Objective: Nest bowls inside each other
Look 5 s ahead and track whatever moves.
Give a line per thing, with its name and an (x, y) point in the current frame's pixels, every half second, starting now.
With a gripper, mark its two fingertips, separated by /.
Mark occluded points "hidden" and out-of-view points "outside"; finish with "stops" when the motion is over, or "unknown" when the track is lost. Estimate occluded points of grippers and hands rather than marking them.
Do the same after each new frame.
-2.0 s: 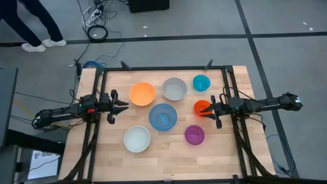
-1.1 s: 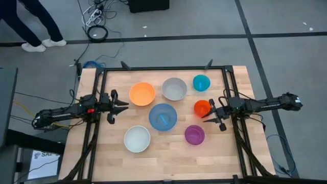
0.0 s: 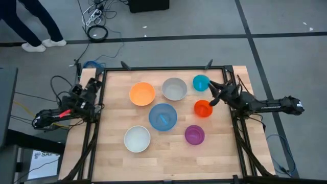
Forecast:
robot's left gripper: (95, 83)/(93, 87) (101, 81)/(99, 84) (115, 77)/(114, 80) (134, 87)/(135, 89) (148, 79)/(149, 81) (149, 77)/(150, 79) (134, 83)/(136, 86) (134, 92)/(135, 97) (134, 90)/(134, 94) (135, 69)/(137, 74) (130, 53)/(133, 57)
robot's right gripper: (208, 83)/(210, 81) (216, 77)/(216, 76) (204, 70)/(205, 68) (195, 80)/(197, 79) (176, 80)/(177, 78) (166, 76)/(168, 74) (163, 73)/(166, 70) (175, 65)/(178, 60) (175, 67)/(179, 61) (154, 78)/(159, 75) (152, 86)/(156, 83)

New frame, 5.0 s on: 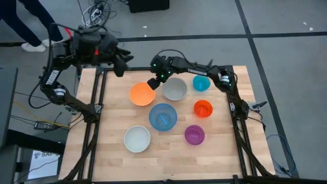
large orange bowl: (142, 94) (142, 94) (142, 94) (142, 94) (140, 91) (146, 97) (157, 109) (167, 119) stops
large blue bowl: (163, 117) (163, 117) (163, 117) (164, 118) (168, 121) hidden hidden hidden hidden hidden hidden
robot's right gripper: (152, 86)/(156, 83) (149, 90)/(153, 86) (149, 88)/(153, 85) (150, 93)/(153, 90) (145, 84)/(145, 84) (164, 91)/(164, 91) (169, 102)/(169, 102) (170, 107)/(172, 103) (167, 84)/(169, 82) (160, 90)/(163, 87) (165, 100)/(167, 97)

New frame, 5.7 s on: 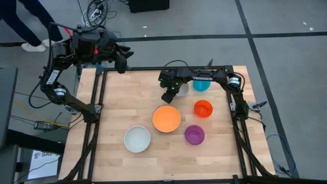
gray bowl: (177, 86) (173, 104) (169, 114) (167, 119) stops
white bowl: (137, 139) (137, 139) (137, 139) (137, 139) (137, 139) (137, 139) (137, 139) (137, 139) (141, 134) (162, 108) (167, 114)
robot's left gripper: (130, 48)/(133, 52) (130, 49)/(134, 53) (136, 54)/(139, 58) (128, 82)/(130, 86) (126, 114)/(125, 119) (130, 124)/(131, 128) (133, 125)/(134, 129) (135, 129)/(136, 132) (140, 123)/(140, 123) (158, 101)/(158, 101) (162, 109)/(162, 110)
robot's right gripper: (169, 97)/(169, 97) (167, 116)/(167, 116) (167, 123)/(167, 120) (173, 101)/(175, 97) (196, 73)/(200, 71) (192, 79)/(196, 76) (183, 90)/(187, 87) (184, 90)/(187, 86) (184, 90)/(188, 86) (195, 84)/(198, 81) (203, 78)/(207, 76)

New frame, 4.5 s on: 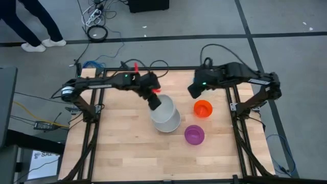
white bowl: (162, 108) (167, 114) (167, 117) stops
robot's left gripper: (158, 101)/(158, 101) (162, 109)/(162, 110) (162, 106)/(164, 108) (158, 107)/(161, 109) (158, 106)/(162, 109) (155, 98)/(160, 103) (155, 98)/(160, 103) (155, 111)/(159, 115) (157, 106)/(161, 111) (158, 112)/(162, 116) (159, 92)/(163, 96)
robot's right gripper: (195, 84)/(198, 81) (203, 78)/(207, 76) (198, 82)/(202, 79) (197, 83)/(200, 80) (197, 83)/(200, 80) (197, 83)/(200, 80) (197, 82)/(200, 80) (197, 82)/(200, 80) (197, 82)/(200, 80) (197, 84)/(200, 81) (200, 94)/(203, 92)

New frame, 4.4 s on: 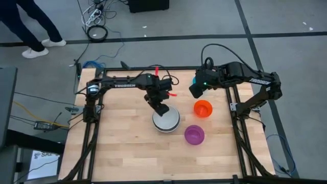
small red-orange bowl: (203, 108) (203, 108) (203, 108) (203, 108) (203, 108) (190, 101) (173, 107) (166, 116) stops
robot's left gripper: (157, 111)/(162, 116) (159, 100)/(163, 104) (146, 66)/(151, 71) (135, 61)/(141, 67) (134, 59)/(141, 65) (133, 57)/(140, 63) stops
robot's right gripper: (197, 84)/(200, 81) (199, 88)/(202, 86) (197, 110)/(200, 109) (196, 117)/(199, 115) (197, 118)/(199, 117) (187, 109)/(187, 109) (167, 113)/(167, 113) (167, 121)/(168, 119) (188, 119)/(190, 116) (198, 129)/(201, 126) (198, 132)/(200, 130)

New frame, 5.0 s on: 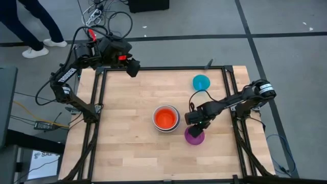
small purple bowl: (195, 135) (185, 128) (176, 120) (167, 113) (166, 115) (165, 117) stops
small teal bowl: (201, 83) hidden hidden hidden hidden (201, 83) (201, 83) (201, 83) (202, 85) (203, 87) (188, 82)
robot's right gripper: (198, 132)/(200, 130) (198, 130)/(198, 130) (188, 110)/(188, 110) (171, 107)/(171, 107) (172, 112)/(174, 109) (184, 87)/(187, 85) (195, 74)/(199, 72) (194, 84)/(197, 82) (195, 91)/(199, 89) (195, 92)/(195, 92) (183, 89)/(183, 89)

